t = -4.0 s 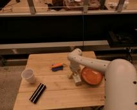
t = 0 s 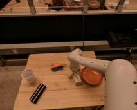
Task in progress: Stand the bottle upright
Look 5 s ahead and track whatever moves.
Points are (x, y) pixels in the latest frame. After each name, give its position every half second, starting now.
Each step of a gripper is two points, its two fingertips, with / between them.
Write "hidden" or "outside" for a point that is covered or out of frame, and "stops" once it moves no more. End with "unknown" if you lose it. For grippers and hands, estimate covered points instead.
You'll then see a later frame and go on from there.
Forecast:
clear plastic bottle: (76, 77) (76, 77) (76, 77) (76, 77) (76, 77) (76, 77) (76, 77) (76, 76) (76, 76) (74, 75) (74, 75)
robot's right gripper: (69, 76)/(78, 69) (69, 76)/(78, 69) (69, 76)/(78, 69) (69, 76)/(78, 69) (69, 76)/(78, 69) (69, 76)/(78, 69) (70, 76)/(78, 69) (73, 73)/(75, 71) (74, 72)/(74, 72) (70, 72)/(71, 71) (67, 72)/(67, 71)

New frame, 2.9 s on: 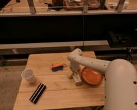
clear plastic bottle: (76, 77) (76, 76) (76, 76) (75, 75) (74, 75) (73, 75) (73, 75) (73, 75) (73, 75) (72, 75) (71, 75)
robot's right gripper: (70, 76)/(78, 69) (72, 74)/(76, 71) (74, 72)/(74, 72) (71, 72)/(72, 71) (67, 72)/(68, 71) (67, 73)/(67, 72) (68, 73)/(68, 72) (68, 73)/(68, 72) (69, 73)/(69, 72) (68, 73)/(68, 73) (67, 74)/(67, 73)

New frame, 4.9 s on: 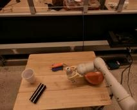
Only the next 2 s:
clear plastic bottle: (71, 75) (70, 75) (69, 75) stops
robot's right gripper: (67, 74)/(67, 73) (67, 74)/(67, 73) (66, 75)/(65, 73) (66, 79)/(64, 69) (67, 81)/(64, 67)

